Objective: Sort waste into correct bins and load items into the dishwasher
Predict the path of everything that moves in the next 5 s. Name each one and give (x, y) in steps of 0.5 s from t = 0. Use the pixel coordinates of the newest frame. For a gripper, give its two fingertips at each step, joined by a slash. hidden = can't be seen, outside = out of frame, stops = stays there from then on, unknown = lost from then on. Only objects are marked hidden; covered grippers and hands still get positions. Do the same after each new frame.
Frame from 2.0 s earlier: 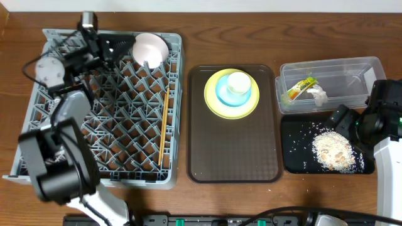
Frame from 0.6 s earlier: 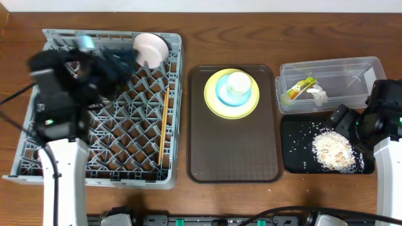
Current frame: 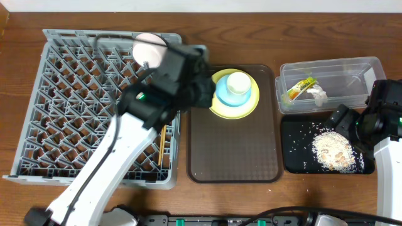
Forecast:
white cup: (239, 83) hidden hidden hidden (192, 66) (154, 89) (144, 107) (141, 115) stops
robot's left gripper: (212, 77)/(224, 79) (249, 84)/(258, 89) (248, 85)/(256, 91) (243, 81)/(244, 82) (210, 60)/(211, 60) (154, 68)/(155, 68) (155, 68)/(155, 68) (147, 69)/(148, 68) (135, 86)/(140, 83) (182, 74)/(198, 75) (240, 80)/(262, 91)

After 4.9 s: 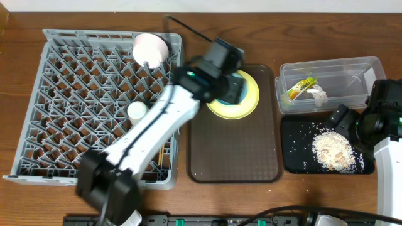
robot's left gripper: (232, 75)/(252, 84) (248, 92)/(249, 92) (243, 84)/(256, 90) (241, 91)/(253, 96) (245, 91)/(246, 92) (246, 65)/(247, 66) (226, 63)/(254, 72) (246, 90)/(247, 90) (248, 93)/(250, 93) (249, 87)/(267, 95) (248, 86)/(261, 93)

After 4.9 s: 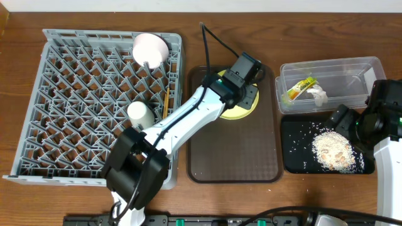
light blue bowl: hidden hidden (223, 79) (191, 57) (160, 62) (149, 68) (144, 71) (142, 73) (142, 72) (143, 74) (133, 79)
robot's left gripper: (248, 84)/(261, 90) (242, 96)/(251, 101) (251, 84)/(252, 85) (206, 38)/(207, 38) (160, 44)/(160, 44) (153, 55)/(153, 54) (141, 58)/(142, 54) (114, 69)/(121, 54) (62, 53)/(81, 39) (145, 54)/(151, 52) (134, 67)/(140, 65)

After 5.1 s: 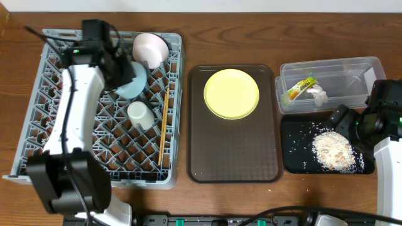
yellow plate: (231, 94) (231, 94) (231, 94) (231, 94) (231, 94) (231, 94) (219, 95) (215, 98) stops
robot's left gripper: (124, 68)/(130, 65) (109, 57)/(118, 53) (135, 72)/(144, 69) (219, 78)/(236, 83) (246, 97)/(264, 105) (249, 103)/(265, 111) (251, 106)/(252, 107) (253, 99)/(254, 99) (211, 58)/(219, 61) (231, 77)/(254, 85) (242, 103)/(257, 109)

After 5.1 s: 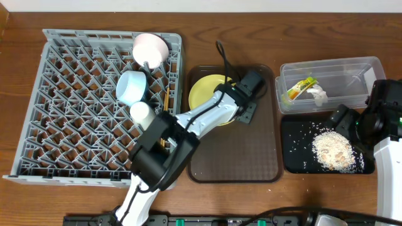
yellow plate: (217, 100) (218, 98) (225, 93) (196, 77) (177, 75) (163, 77) (165, 75) (167, 82) (168, 85) (170, 86) (171, 87)
robot's left gripper: (242, 104)/(256, 110) (247, 106)/(248, 106) (259, 90)/(260, 90) (221, 65)/(223, 65) (176, 54)/(177, 54) (169, 51)/(170, 51) (169, 47)/(169, 47) (169, 57)/(169, 56) (155, 63)/(161, 59) (117, 57)/(144, 48) (117, 82)/(147, 73)

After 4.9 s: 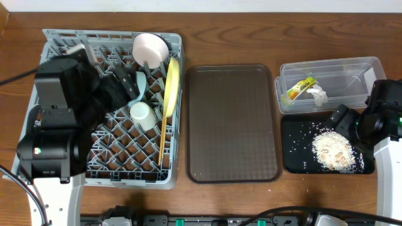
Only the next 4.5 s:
robot's left gripper: (109, 73)/(140, 64) (125, 105)/(156, 96) stops
robot's right gripper: (329, 120)/(357, 142) (329, 120)/(357, 142) (329, 120)/(357, 142) (329, 120)/(357, 142) (329, 120)/(357, 142) (329, 120)/(357, 142) (331, 118)/(359, 141) (298, 66)/(346, 51) (289, 116)/(331, 104) (284, 126)/(320, 117)

